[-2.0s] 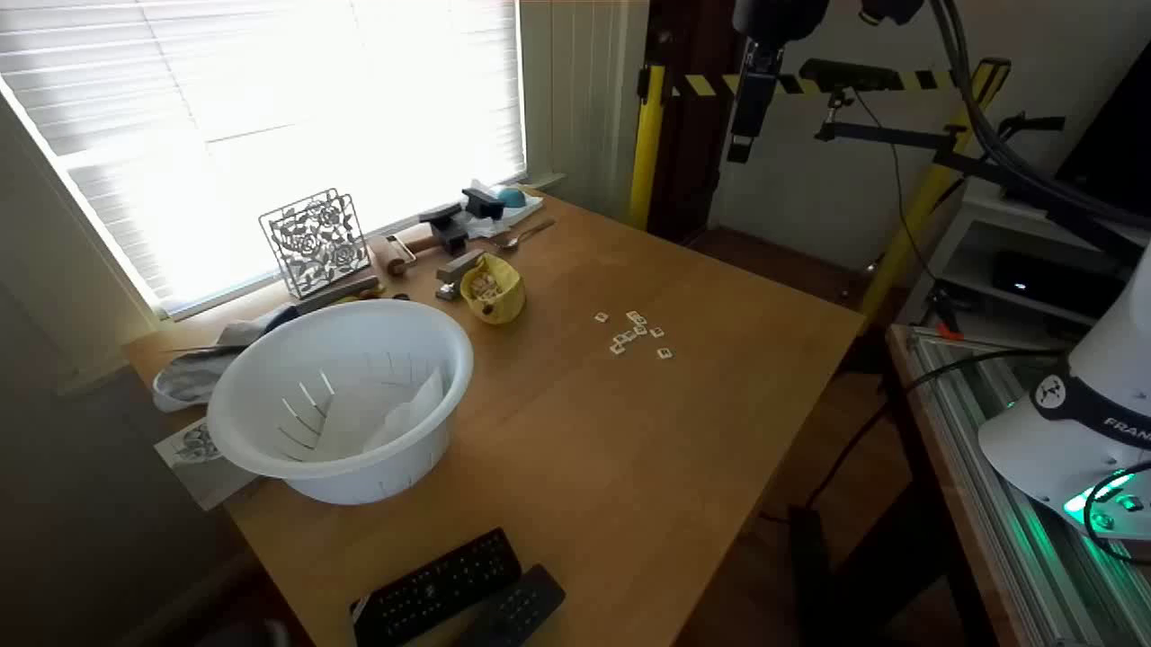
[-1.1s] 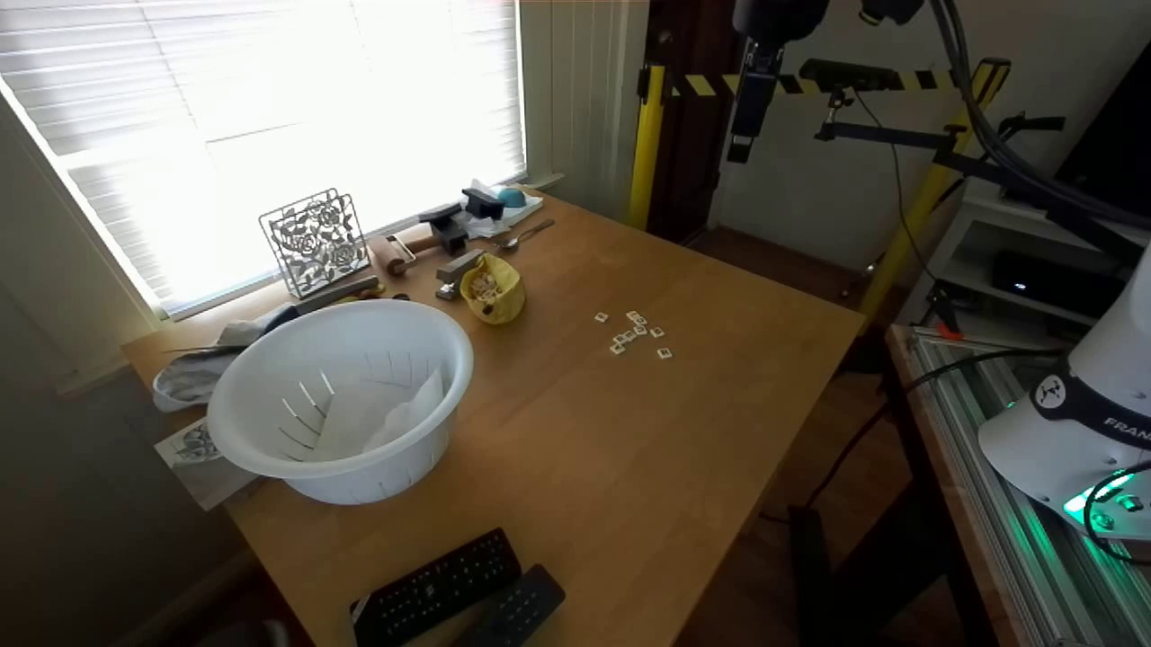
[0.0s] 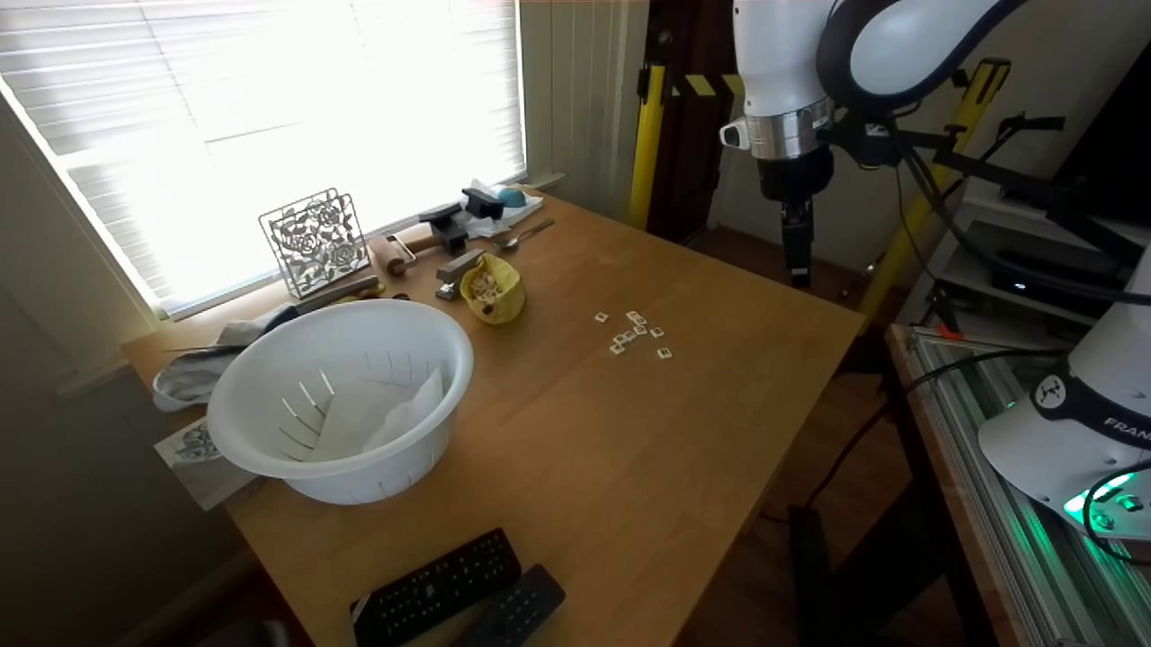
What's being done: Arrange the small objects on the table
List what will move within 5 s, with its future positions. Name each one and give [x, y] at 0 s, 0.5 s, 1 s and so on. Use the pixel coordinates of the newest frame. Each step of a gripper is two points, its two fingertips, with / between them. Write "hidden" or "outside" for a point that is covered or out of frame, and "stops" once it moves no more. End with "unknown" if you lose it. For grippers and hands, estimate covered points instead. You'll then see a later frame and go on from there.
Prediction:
gripper: [801, 247]/[799, 283] [789, 261]/[786, 295] [759, 335]/[752, 359] [716, 356]/[712, 375] [711, 353]/[707, 373] [686, 331]/[679, 355] [677, 329]/[670, 354] [655, 309]/[649, 339] [639, 324]/[636, 353] [621, 341]/[621, 353] [617, 349]/[617, 349]

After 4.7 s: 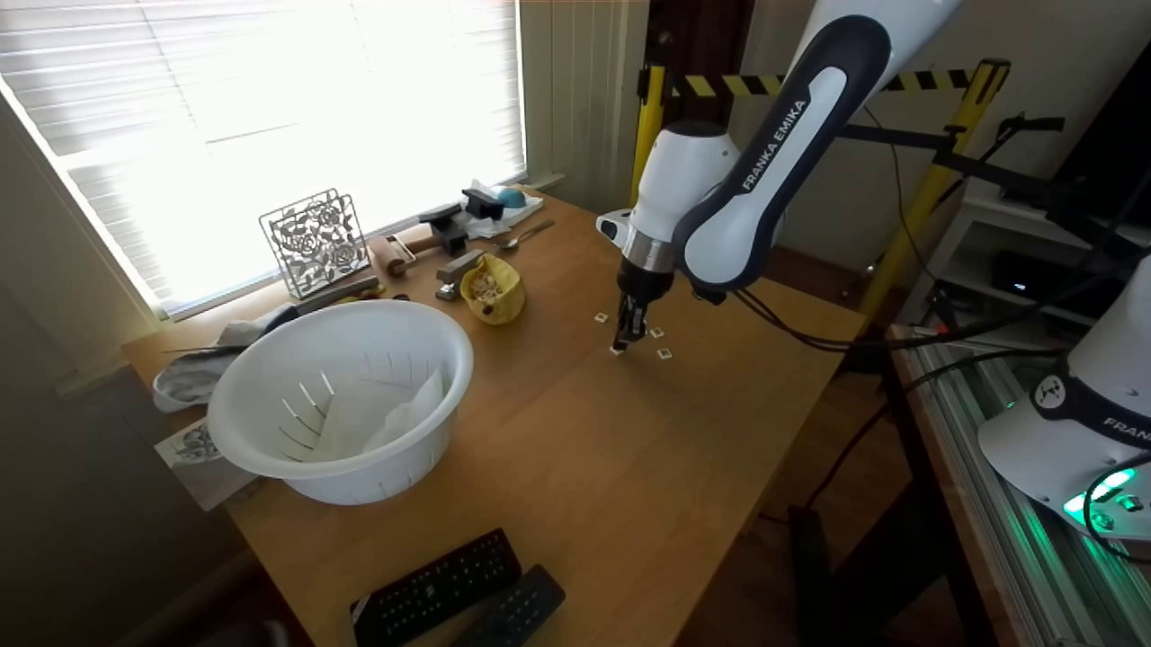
gripper: [619, 346]/[619, 349] [617, 349]/[617, 349] [617, 351]/[617, 351] [614, 353]/[613, 354] [601, 293]/[601, 294] [633, 310]/[633, 311] [630, 335]/[630, 335] [615, 339]/[615, 339] stops

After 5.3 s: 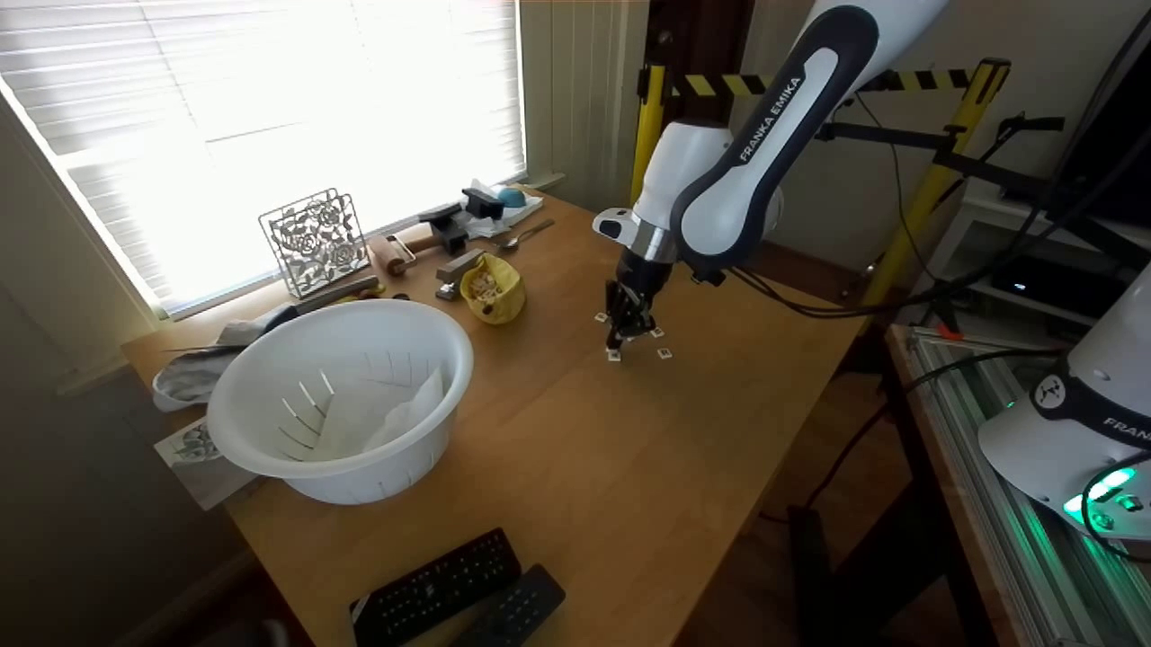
gripper: [613, 347]/[613, 347] [613, 348]/[613, 348] [615, 349]/[615, 349] [599, 327]/[600, 328] [581, 213]/[581, 213] [650, 222]/[650, 222] [664, 272]/[664, 273] [645, 310]/[645, 310] [641, 325]/[641, 325] [633, 331]/[633, 332] [631, 335]/[631, 335]

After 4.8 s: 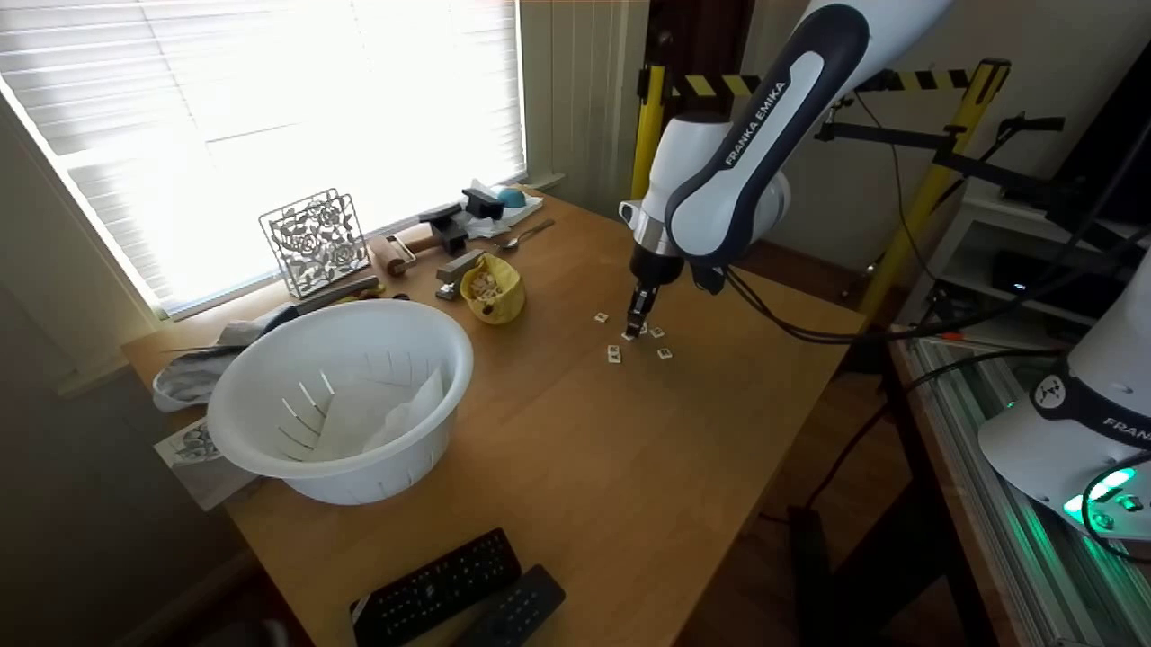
gripper: [633, 334]/[633, 335] [626, 339]/[626, 340] [628, 334]/[628, 334] [627, 332]/[627, 333] [627, 332]/[627, 333] [626, 334]/[626, 334] [623, 321]/[623, 322] [625, 308]/[625, 308] [623, 315]/[623, 315] [632, 311]/[632, 311] [629, 324]/[629, 325]

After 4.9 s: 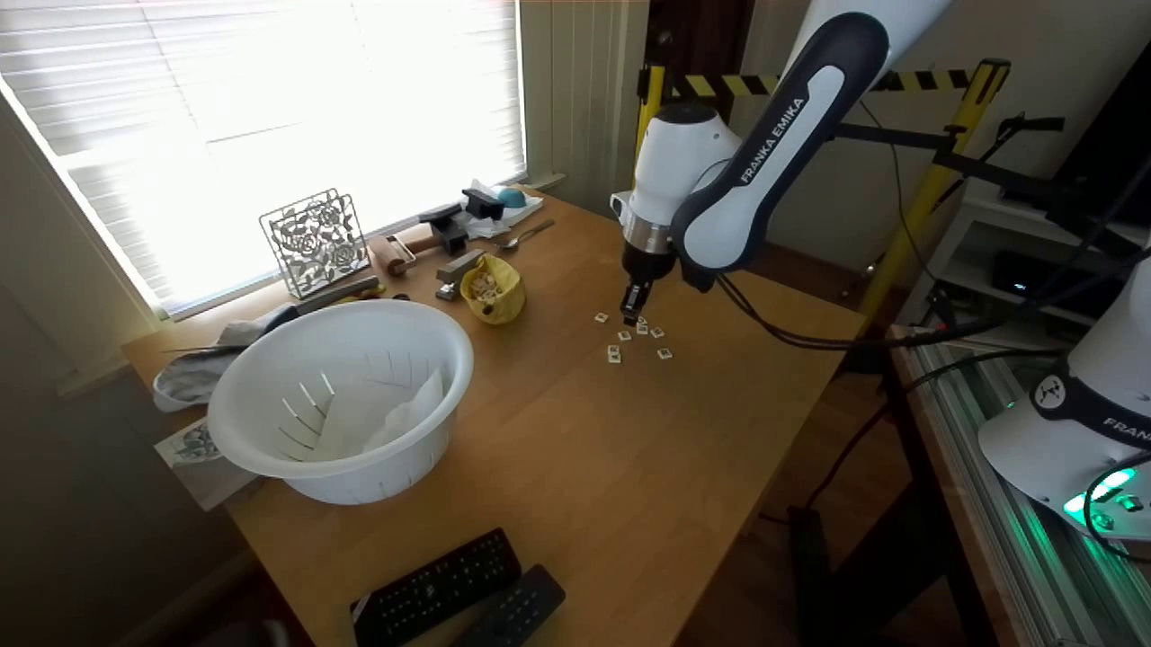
gripper: [630, 323]/[630, 323] [627, 329]/[627, 329] [623, 334]/[623, 335] [617, 335]/[617, 336] stops

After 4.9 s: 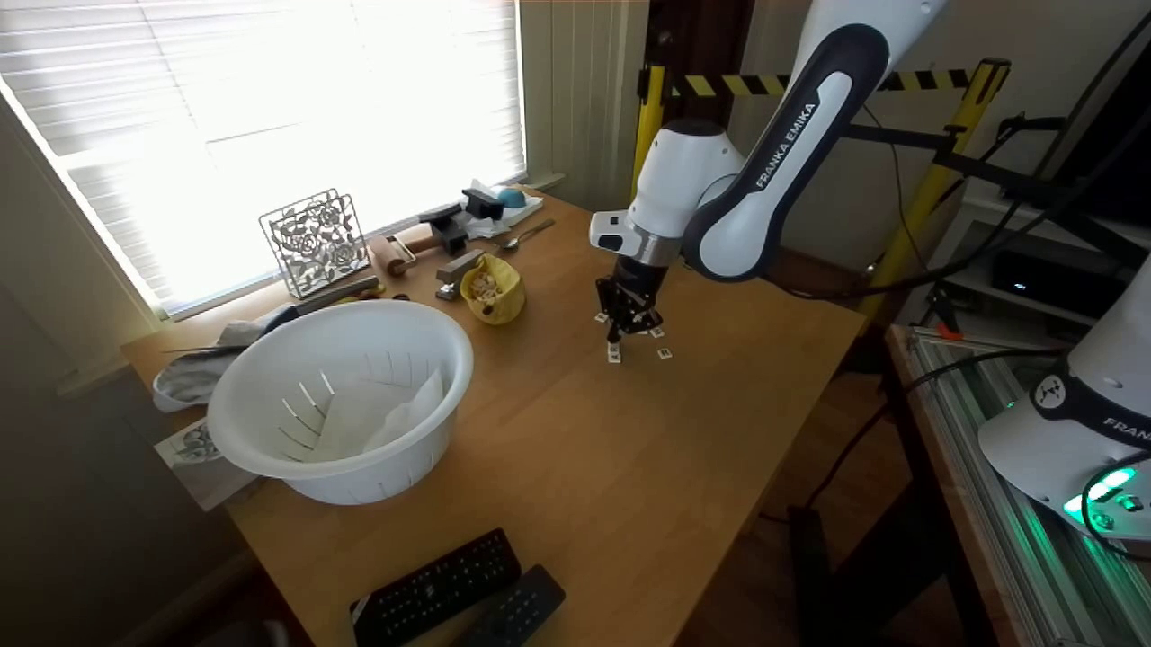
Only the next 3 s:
gripper: [613, 341]/[613, 341] [613, 341]/[613, 342] [613, 341]/[613, 342] [584, 269]/[584, 269] [624, 196]/[629, 205] [648, 200]/[650, 224] [640, 200]/[633, 227]

